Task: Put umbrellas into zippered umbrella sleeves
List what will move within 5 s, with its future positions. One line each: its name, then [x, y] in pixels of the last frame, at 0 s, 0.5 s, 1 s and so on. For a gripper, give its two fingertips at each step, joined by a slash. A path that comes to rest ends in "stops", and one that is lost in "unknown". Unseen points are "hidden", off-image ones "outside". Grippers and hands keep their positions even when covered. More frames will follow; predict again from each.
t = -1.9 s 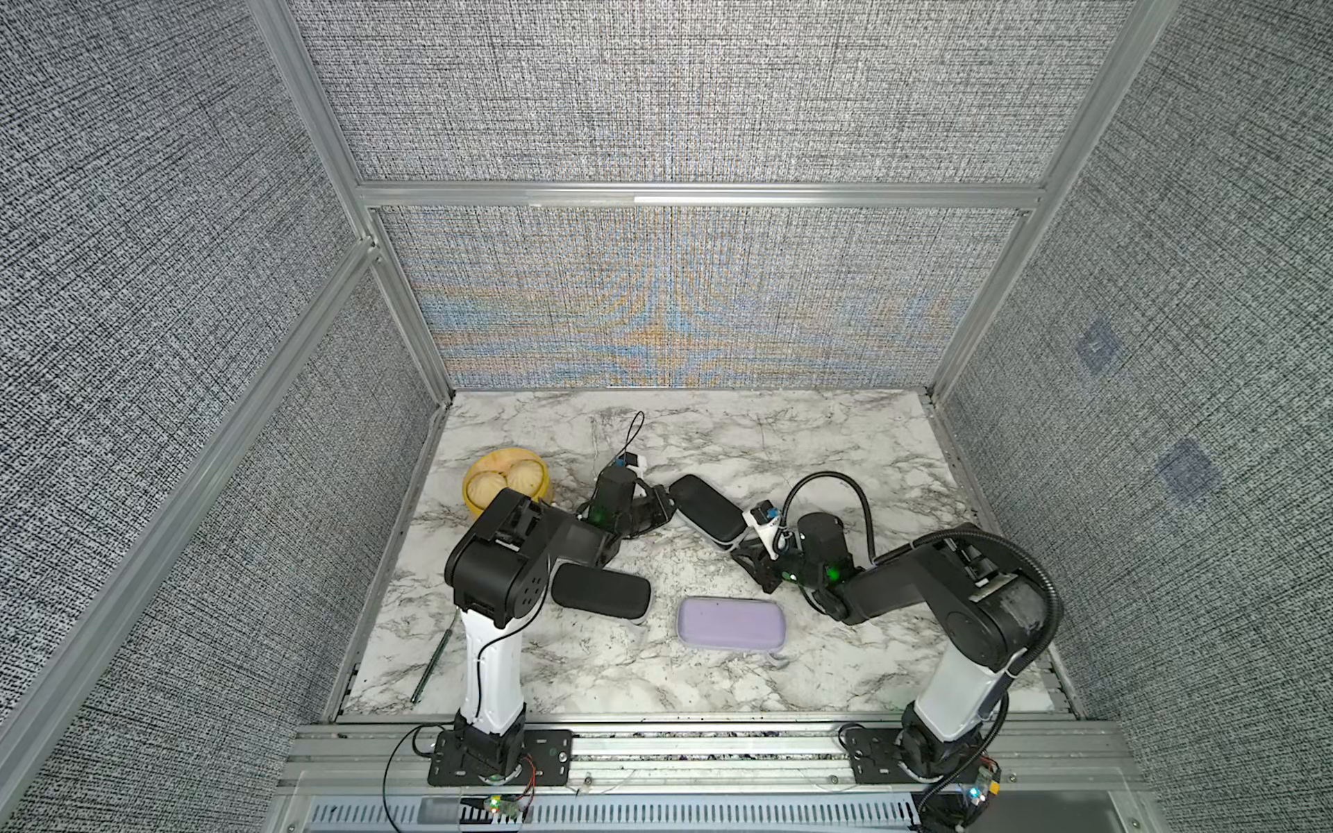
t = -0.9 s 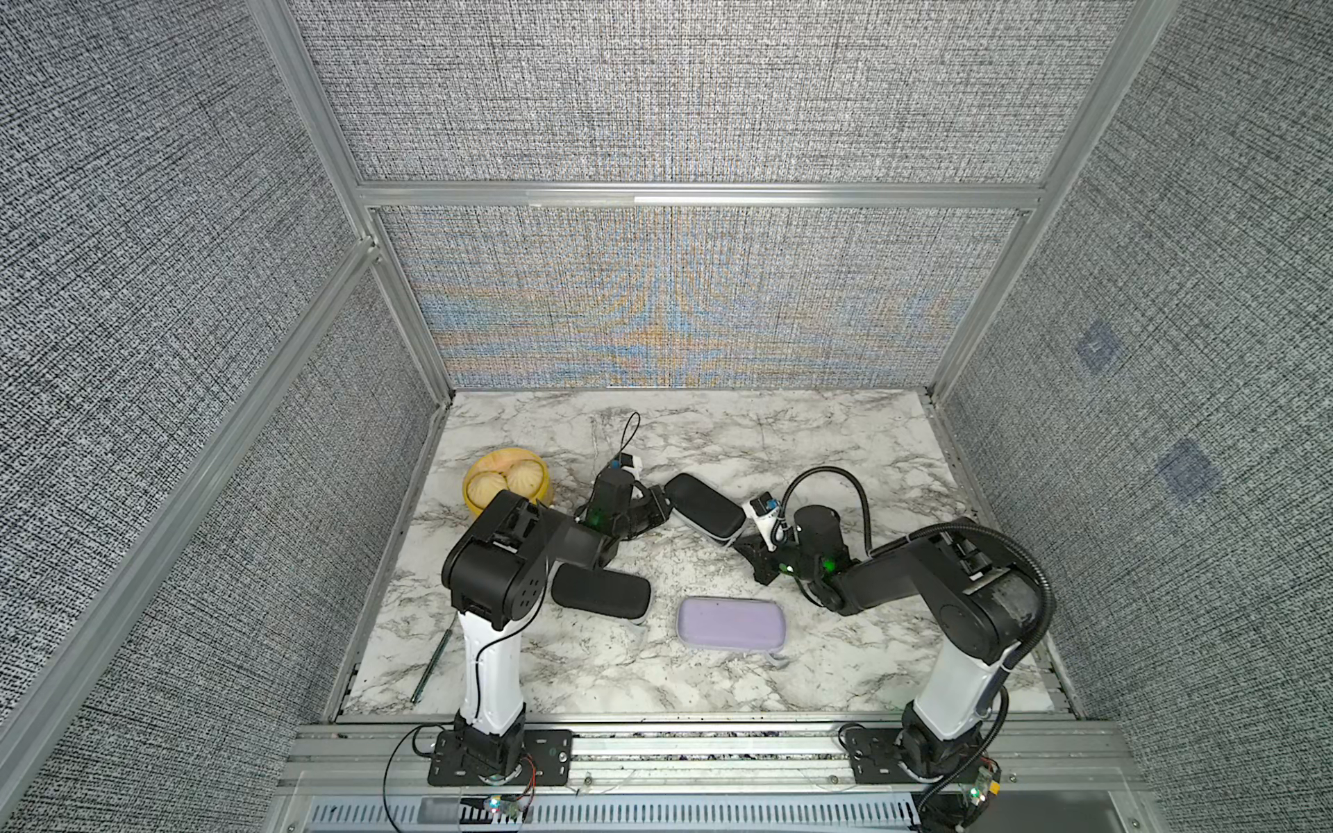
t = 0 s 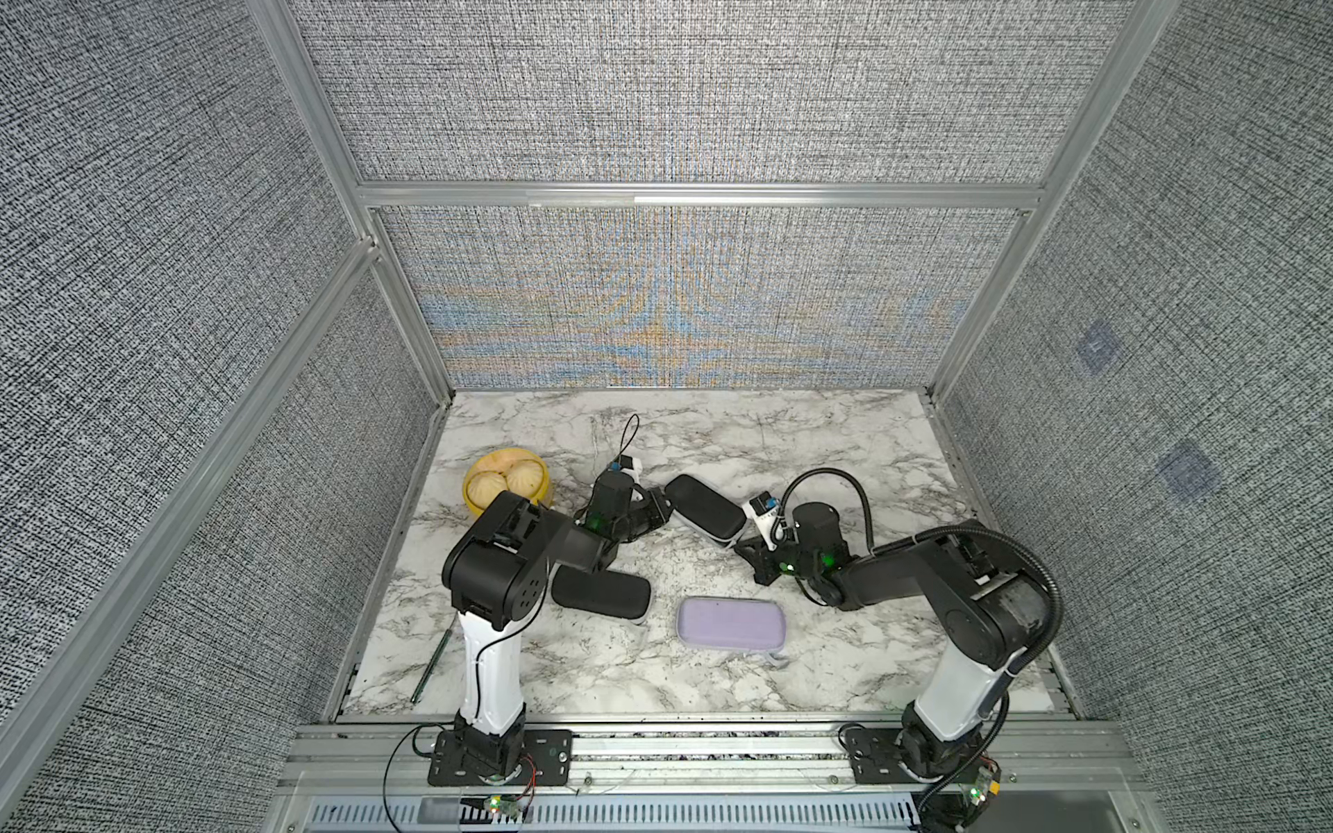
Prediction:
robot's left gripper: [674, 502]/[676, 501] [675, 501]/[676, 501] [675, 501]/[676, 500] [676, 502]/[677, 501] [677, 504]/[679, 503] [677, 503]/[679, 502] [660, 513]/[681, 503] [659, 486]/[695, 477] [672, 496]/[693, 494] stops
robot's right gripper: [736, 546]/[736, 546] [734, 547]/[735, 545] [733, 546]/[735, 545] [733, 549]/[734, 548] [723, 562]/[724, 562] [708, 567]/[708, 567] [732, 548]/[733, 547] [735, 545]/[735, 545] [736, 546]/[737, 546] [735, 556]/[736, 556] [727, 560]/[727, 560]

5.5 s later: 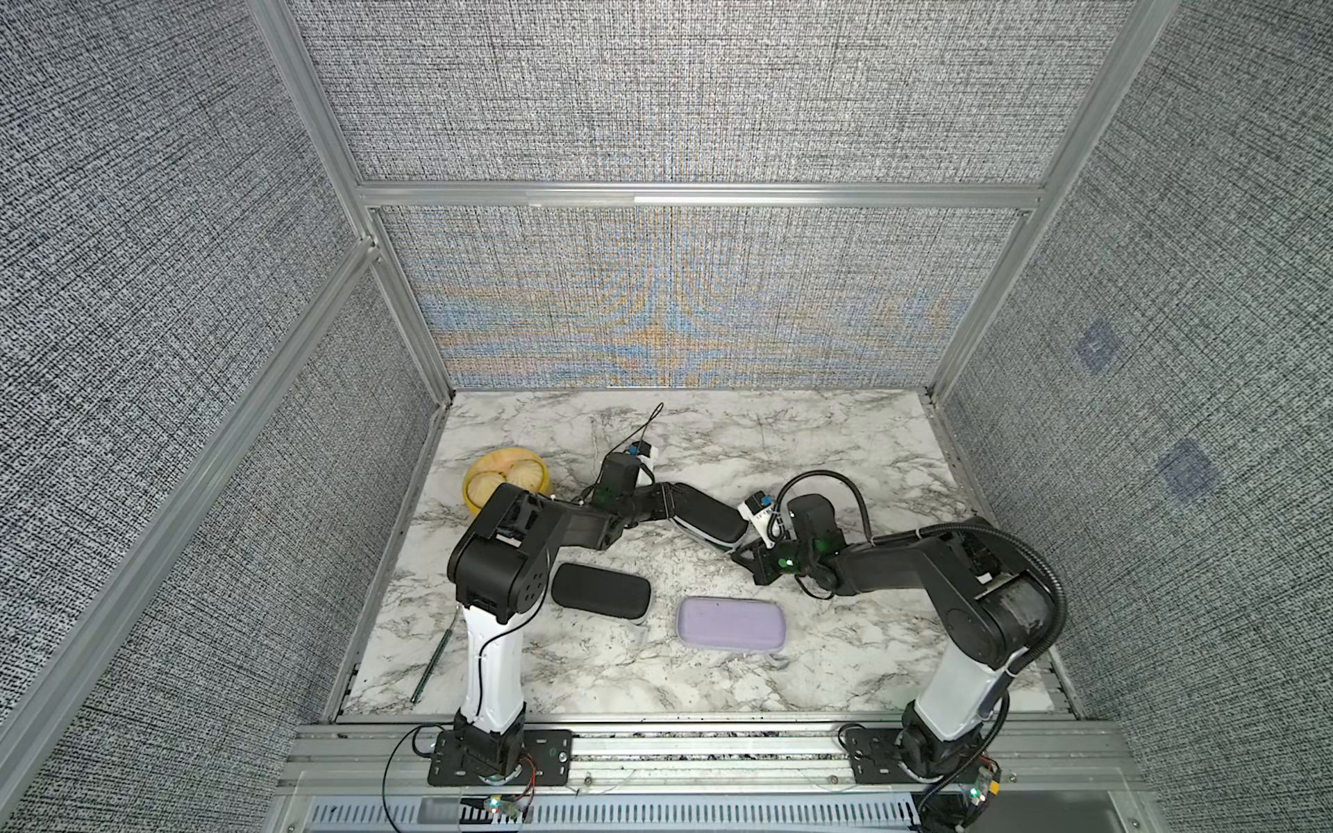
black zippered umbrella case: [708, 514] [702, 514] [700, 521] [694, 521] stops
robot's left gripper: [672, 500]/[685, 498] [665, 506]/[678, 506] [661, 511]/[674, 511] [656, 509]/[669, 508] [643, 512]/[675, 508] [660, 511]/[679, 509] [665, 509]/[677, 508] [664, 511]/[676, 509] [656, 516]/[668, 515] stops
robot's right gripper: [733, 555]/[734, 555] [742, 544]/[743, 544] [739, 555]/[740, 554] [730, 558]/[731, 557] [730, 555]/[731, 555] [728, 554]/[728, 554] [730, 561]/[730, 561] [729, 564]/[730, 563] [732, 554]/[733, 553] [721, 572]/[721, 572] [704, 587]/[704, 586]

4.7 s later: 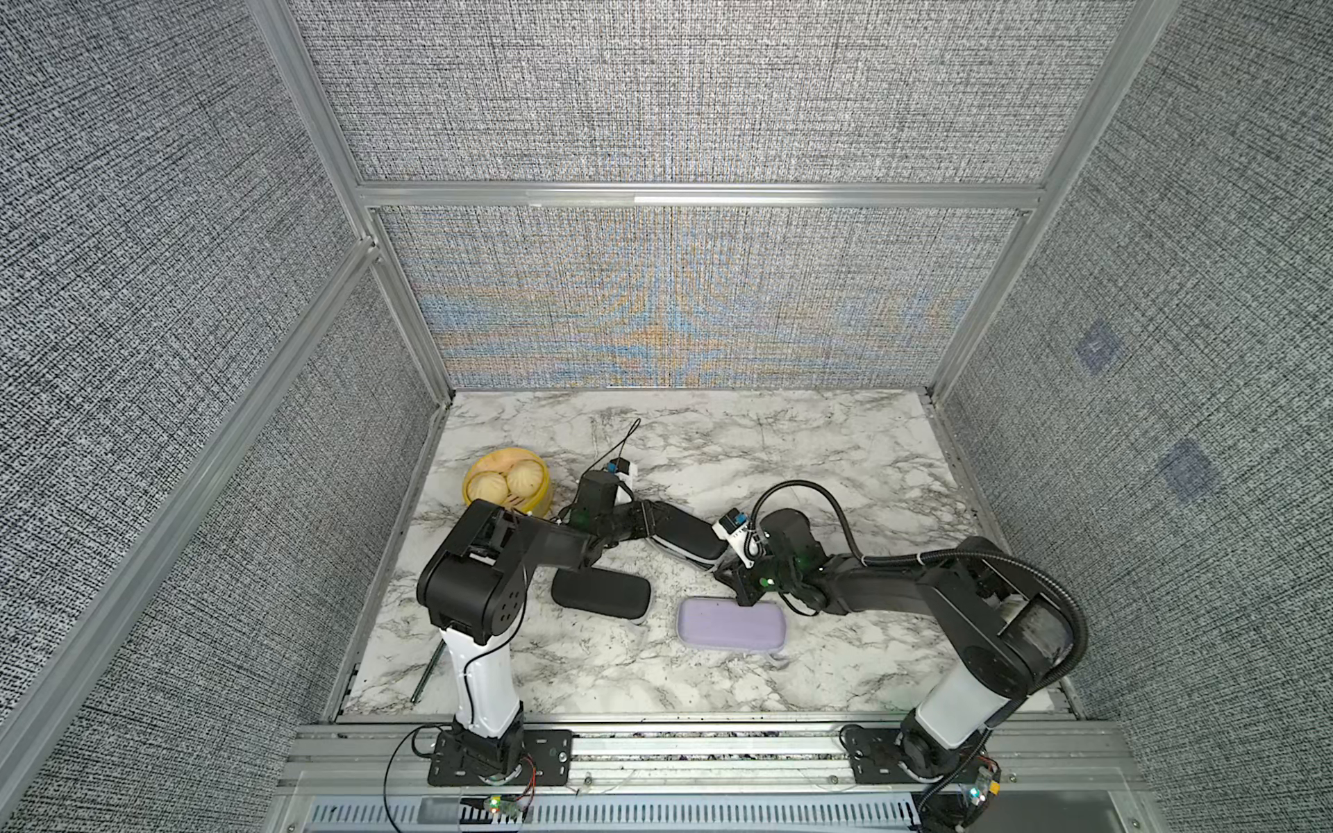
robot's right gripper: [714, 576]/[714, 576] [706, 581]/[706, 581] [723, 571]/[731, 564] [715, 565]/[721, 559] [712, 560]/[718, 554] [713, 556]/[718, 551] [717, 551]/[717, 550] [716, 554]/[720, 550] [714, 552]/[718, 549] [714, 552]/[714, 551] [711, 561]/[711, 560]

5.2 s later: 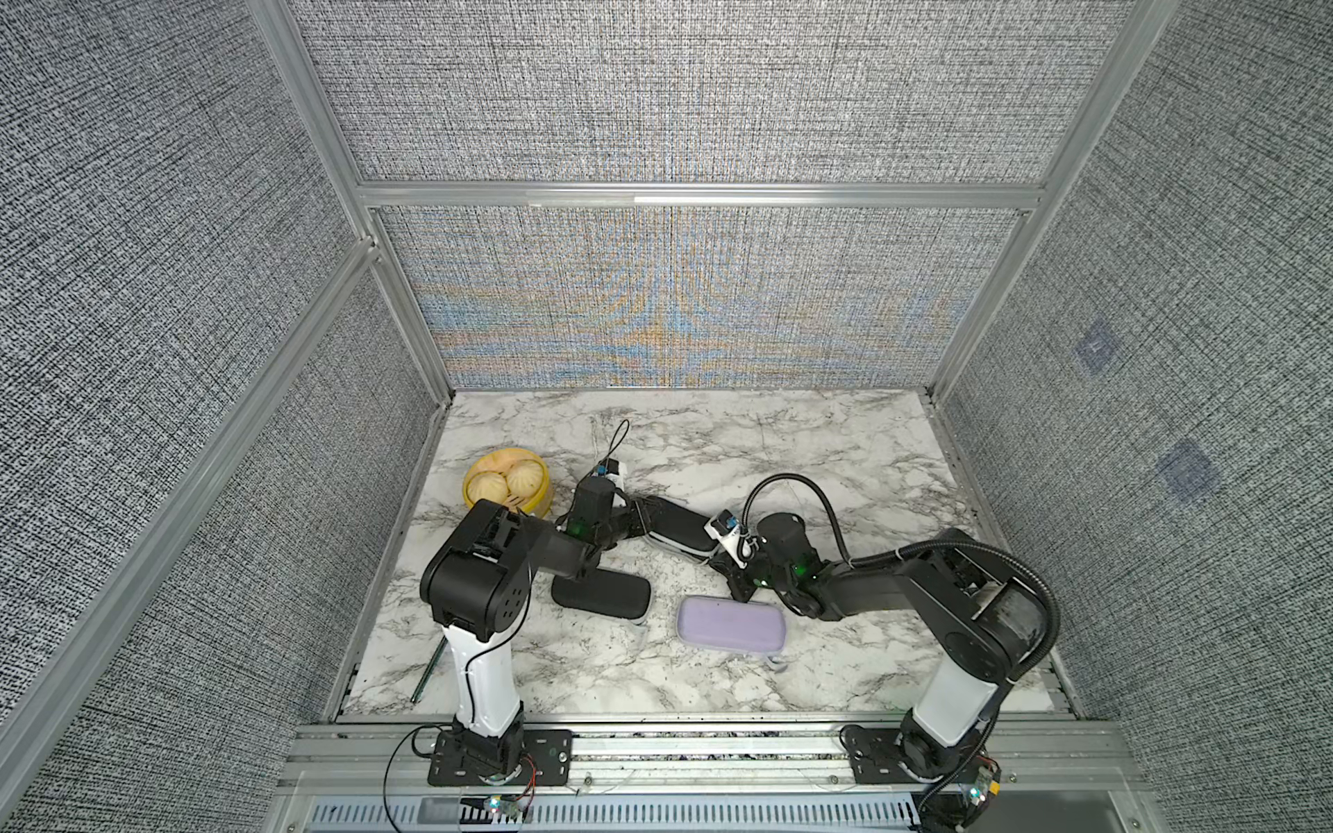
robot's left gripper: [648, 511]/[660, 508] [650, 508]/[663, 505] [648, 507]/[661, 505] [648, 508]/[660, 505] [648, 510]/[661, 508] [650, 509]/[663, 506] [653, 508]/[665, 505] [654, 504]/[666, 502] [651, 501]/[663, 498] [641, 506]/[653, 502] [611, 513]/[652, 501]
robot's right gripper: [708, 564]/[709, 563] [705, 566]/[706, 565] [715, 556]/[715, 556] [723, 549]/[723, 548] [722, 564]/[722, 564] [711, 570]/[712, 570] [714, 571]/[715, 570] [703, 574]/[703, 574] [704, 571]/[704, 571] [721, 565]/[724, 562] [738, 541]/[749, 534]

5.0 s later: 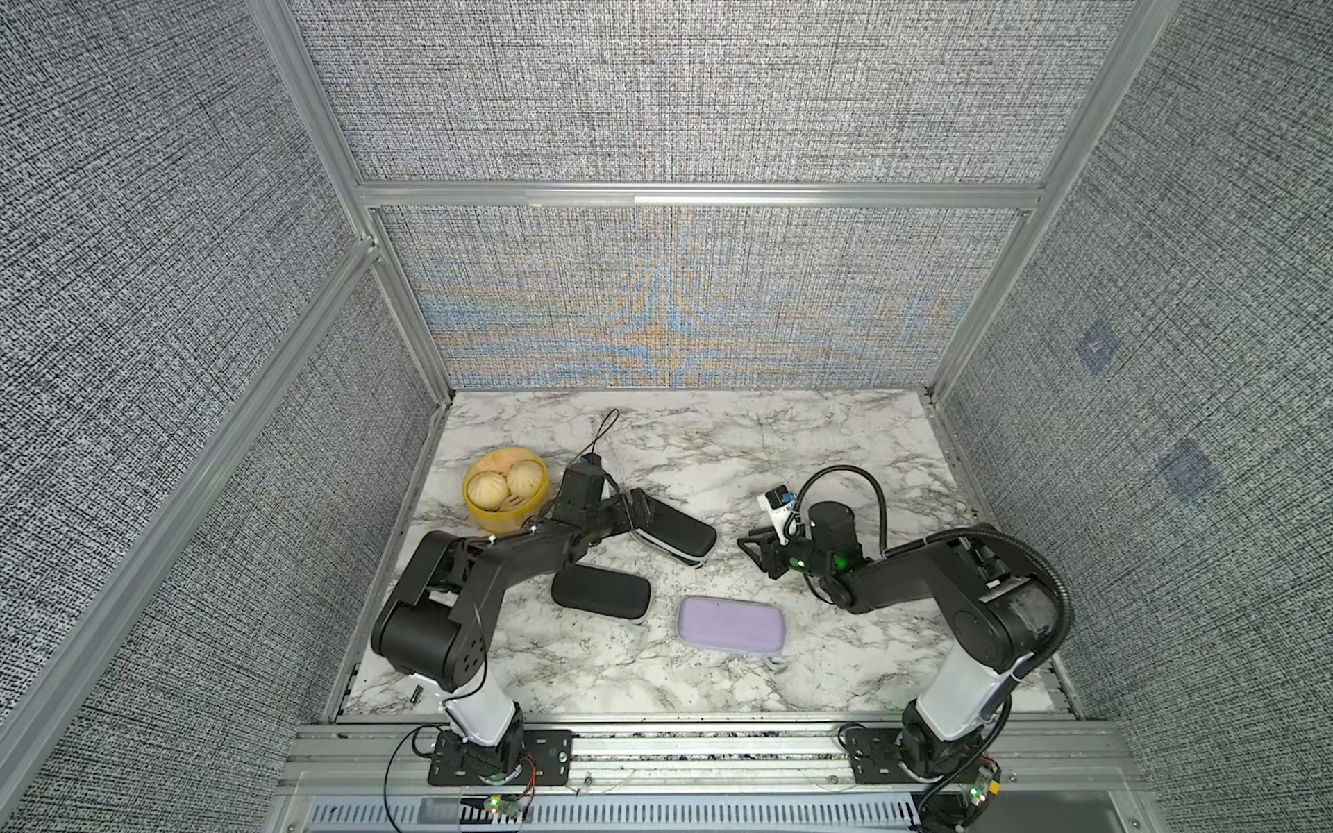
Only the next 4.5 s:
robot's left gripper: [611, 513]/[652, 501] [650, 455]/[693, 490] [675, 506]/[692, 552] [684, 527]/[694, 561] [686, 528]/[694, 559] [692, 521]/[697, 537] [695, 515]/[697, 523] [696, 521]/[700, 528] [697, 525]/[715, 557] [682, 507]/[707, 531]
robot's right gripper: [738, 541]/[749, 534] [742, 507]/[769, 494] [752, 513]/[783, 498] [753, 524]/[783, 509] [752, 525]/[781, 511] [751, 531]/[778, 517] [749, 542]/[771, 531] [736, 545]/[752, 537] [734, 536]/[747, 529] [714, 549]/[725, 541]

